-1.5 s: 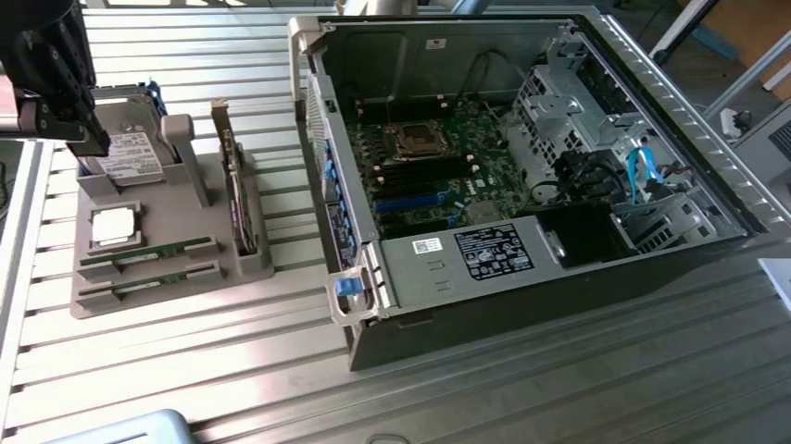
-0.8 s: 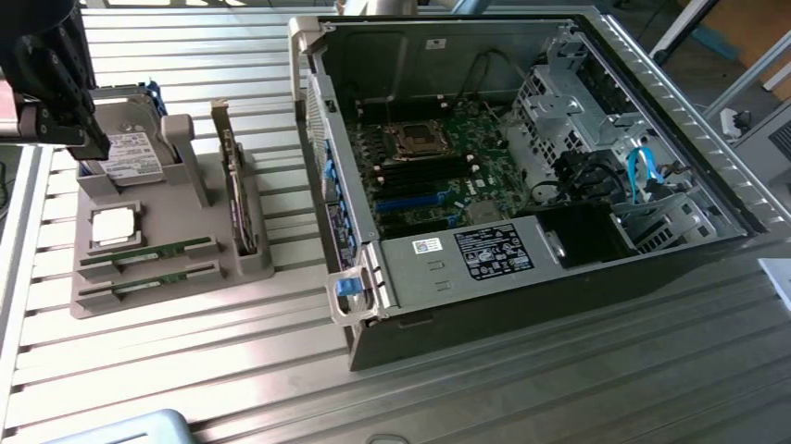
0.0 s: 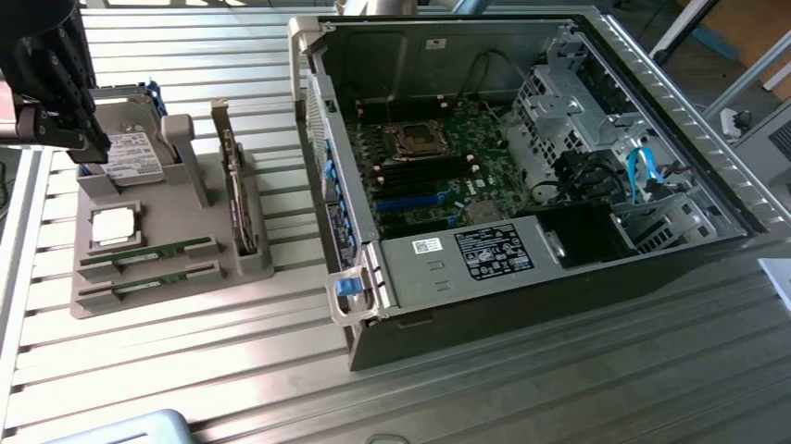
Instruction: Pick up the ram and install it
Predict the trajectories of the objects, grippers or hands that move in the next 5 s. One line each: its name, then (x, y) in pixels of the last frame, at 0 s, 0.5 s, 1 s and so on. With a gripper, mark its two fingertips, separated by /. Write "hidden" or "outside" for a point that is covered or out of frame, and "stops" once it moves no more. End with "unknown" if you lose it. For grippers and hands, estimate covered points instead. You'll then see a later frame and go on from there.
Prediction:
black robot gripper: (89, 162)/(98, 146) (89, 165)/(98, 146) (89, 168)/(99, 147) (89, 170)/(99, 148) (89, 171)/(99, 149) (90, 176)/(100, 154) (93, 183)/(102, 160) (99, 193)/(106, 169) (104, 201)/(111, 177) (108, 208)/(116, 184) (112, 214)/(119, 191)

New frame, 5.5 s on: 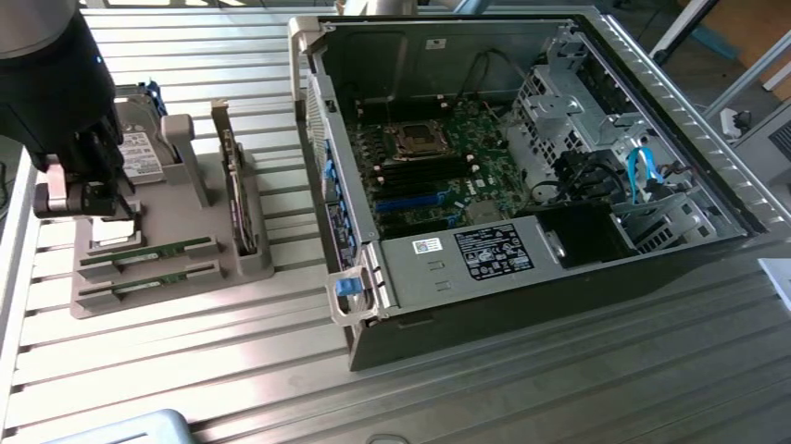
black robot gripper: (117, 220)/(122, 197) (121, 224)/(126, 203) (124, 229)/(129, 208) (127, 234)/(132, 213) (130, 238)/(134, 217) (133, 242)/(137, 221) (137, 247)/(141, 226) (138, 247)/(141, 227) (139, 250)/(142, 230) (141, 255)/(143, 236) (144, 262)/(146, 243)

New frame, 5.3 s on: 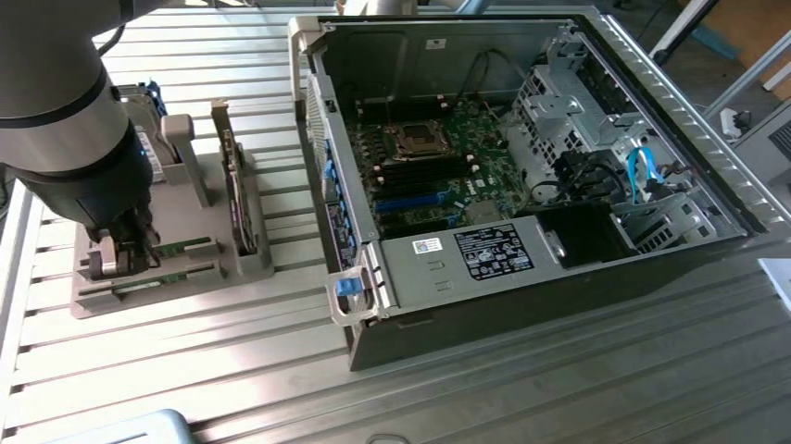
black robot gripper: (146, 266)/(147, 247) (148, 270)/(149, 251) (151, 274)/(151, 256) (152, 277)/(152, 260) (153, 278)/(153, 262) (154, 280)/(154, 263) (155, 282)/(154, 265) stops

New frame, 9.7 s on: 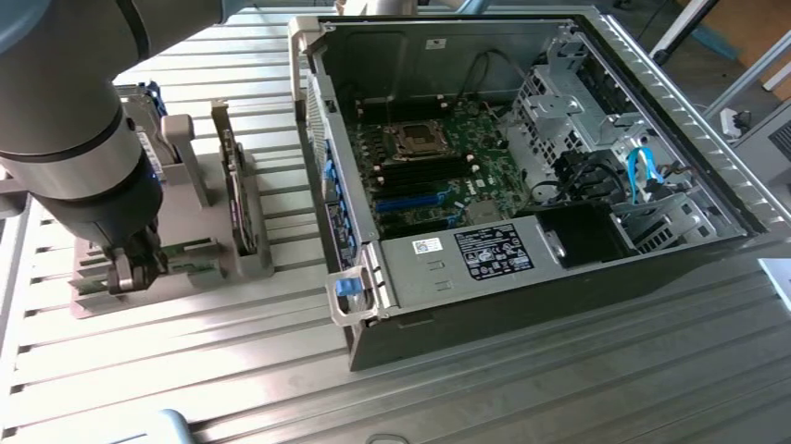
green RAM stick: (143, 274) (141, 270) (136, 265) (132, 261) (125, 255) (119, 247) (116, 244) (114, 242) (114, 242) (112, 239) (109, 234)
black robot gripper: (153, 273)/(152, 269) (151, 269)/(150, 265) (147, 264)/(146, 261) (144, 260)/(143, 256) (140, 253)/(139, 249) (135, 244)/(134, 241) (132, 241)/(130, 237) (131, 239)/(130, 236) (131, 239)/(130, 236) (129, 236)/(128, 232) (126, 232)/(126, 228)

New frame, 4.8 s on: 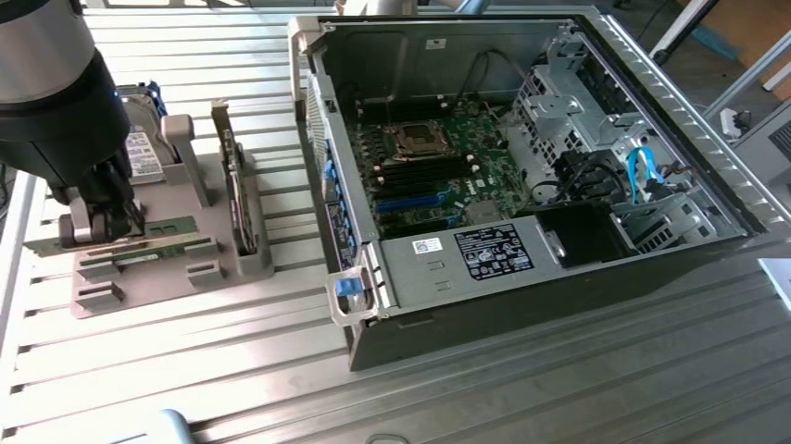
green RAM stick: (111, 237) (106, 231) (101, 224) (97, 219) (92, 213) (87, 207) (79, 199) (72, 191) (65, 181) (63, 178) (72, 177)
black robot gripper: (127, 234)/(127, 231) (124, 228)/(124, 224) (120, 222)/(120, 218) (116, 216)/(116, 213) (112, 211)/(112, 207) (107, 204)/(107, 200) (101, 196)/(101, 192) (94, 187)/(94, 183) (88, 178)/(88, 174) (86, 173)/(86, 170) (95, 172)/(95, 168)

